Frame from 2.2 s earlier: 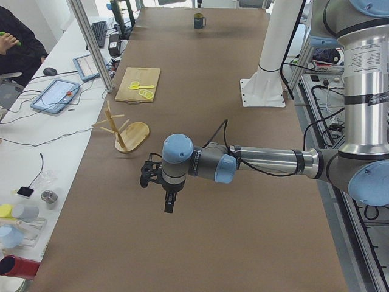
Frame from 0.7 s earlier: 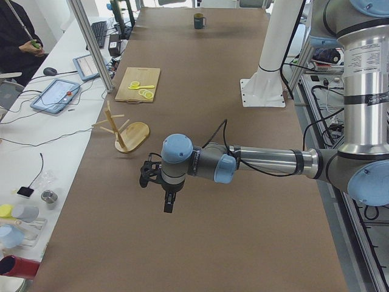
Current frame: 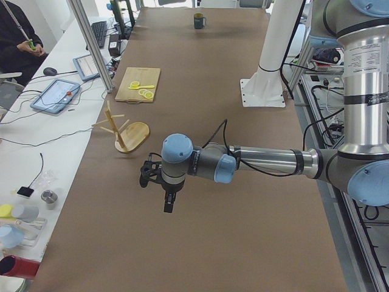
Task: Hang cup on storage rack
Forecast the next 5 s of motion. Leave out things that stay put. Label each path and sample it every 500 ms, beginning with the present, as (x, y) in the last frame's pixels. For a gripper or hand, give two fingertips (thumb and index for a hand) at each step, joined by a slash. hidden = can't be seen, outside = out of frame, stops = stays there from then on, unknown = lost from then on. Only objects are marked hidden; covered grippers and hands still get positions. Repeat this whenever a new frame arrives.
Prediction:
robot's left gripper: (168, 209)/(172, 187) (168, 205)/(172, 184) (165, 200)/(170, 179) (160, 196)/(165, 175) (159, 195)/(165, 174) (159, 195)/(165, 174) (159, 194)/(165, 173) (159, 194)/(165, 173) (161, 191)/(166, 170) stops
robot's right gripper: (199, 8)/(200, 3) (198, 7)/(200, 3) (198, 7)/(199, 3) (198, 7)/(199, 3) (202, 8)/(201, 3) (199, 10)/(199, 6) (197, 11)/(197, 6) (195, 11)/(196, 6) (197, 13)/(197, 9) (196, 16)/(196, 12) (197, 18)/(197, 15)

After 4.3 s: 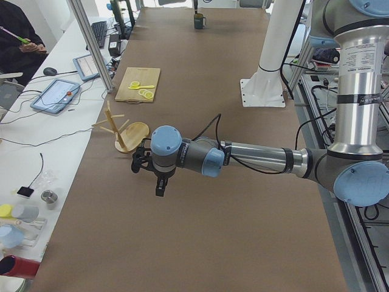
dark blue mug with yellow interior: (199, 21) (198, 22) (198, 22) (190, 18) (179, 23) (176, 43) (180, 63) (183, 77) (187, 86) (188, 89) (188, 89)
robot's right gripper: (197, 15)/(197, 10) (197, 18)/(197, 13) (197, 18)/(197, 17) (191, 16)/(191, 16) (180, 16)/(181, 16) (175, 39)/(175, 39) (184, 64)/(184, 64) (185, 77)/(185, 76) (186, 81)/(187, 81) (187, 83)/(190, 82) (177, 72)/(185, 68)

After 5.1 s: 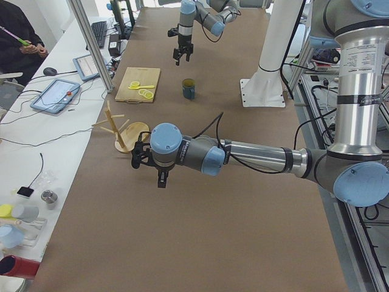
dark blue mug with yellow interior: (188, 89) (188, 89) (188, 89) (188, 89) (188, 89) (188, 89) (188, 89) (188, 84) (187, 78) (186, 71) (171, 72)
robot's left gripper: (162, 180)/(166, 159) (165, 154)/(170, 134) (167, 123)/(171, 107) (177, 106)/(182, 92) (187, 98)/(194, 87) (187, 100)/(195, 91) (187, 98)/(196, 90) (188, 94)/(196, 88) (191, 90)/(194, 88) (193, 76)/(195, 73) (179, 71)/(179, 68)
robot's right gripper: (174, 67)/(184, 63) (170, 43)/(179, 40) (171, 30)/(178, 26) (174, 24)/(179, 19) stops

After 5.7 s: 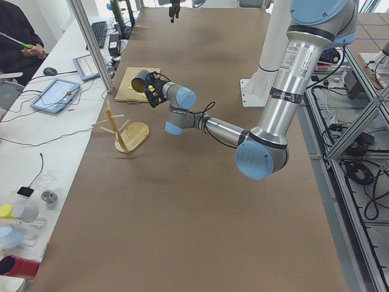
dark blue mug with yellow interior: (141, 82) (131, 84) (122, 86) (115, 88) (112, 91) (110, 94) (111, 97) (112, 101) (114, 103) (114, 104) (115, 106)
robot's left gripper: (151, 82)/(150, 79) (139, 88)/(137, 85) (130, 87)/(128, 84) (125, 90)/(123, 88) (122, 92)/(120, 90) (119, 95)/(117, 92) (119, 98)/(116, 95) (121, 102)/(118, 99) (124, 105)/(121, 103) stops

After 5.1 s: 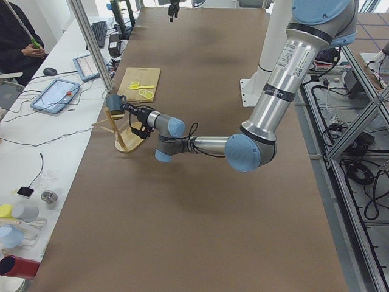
hand on the left: (33, 44)/(40, 50) (34, 44)/(41, 50) (33, 46)/(40, 52) (30, 49)/(37, 55) (27, 52)/(35, 58) (28, 53)/(35, 59) stops
hand on the right: (39, 47)/(38, 54) (41, 48)/(39, 55) (39, 49)/(37, 56) (35, 51)/(33, 57) (32, 52)/(30, 58) (33, 52)/(31, 59) (33, 52)/(31, 59) (33, 52)/(32, 59) (34, 52)/(32, 59) stops
robot's left gripper: (125, 107)/(122, 106) (128, 108)/(124, 105) (127, 107)/(115, 98) (127, 97)/(115, 87) (133, 96)/(121, 83) (124, 113)/(117, 93) (116, 151)/(121, 129) (116, 189)/(127, 168) (124, 205)/(130, 183) (137, 198)/(140, 176) (148, 198)/(153, 177)
robot's right gripper: (171, 24)/(175, 20) (171, 24)/(175, 20) (171, 24)/(175, 20) (171, 24)/(175, 20) (171, 24)/(176, 20) (173, 21)/(177, 17) (180, 13)/(182, 8) (190, 5)/outside (199, 2)/outside (203, 4)/outside (202, 5)/outside

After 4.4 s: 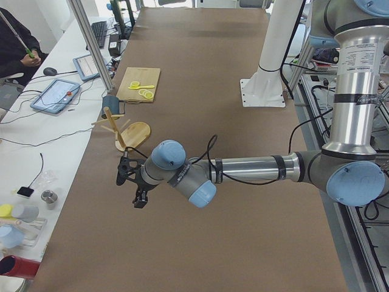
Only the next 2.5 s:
robot's left gripper: (135, 202)/(139, 179) (146, 196)/(151, 174) (152, 206)/(157, 185) (155, 214)/(160, 193) stops

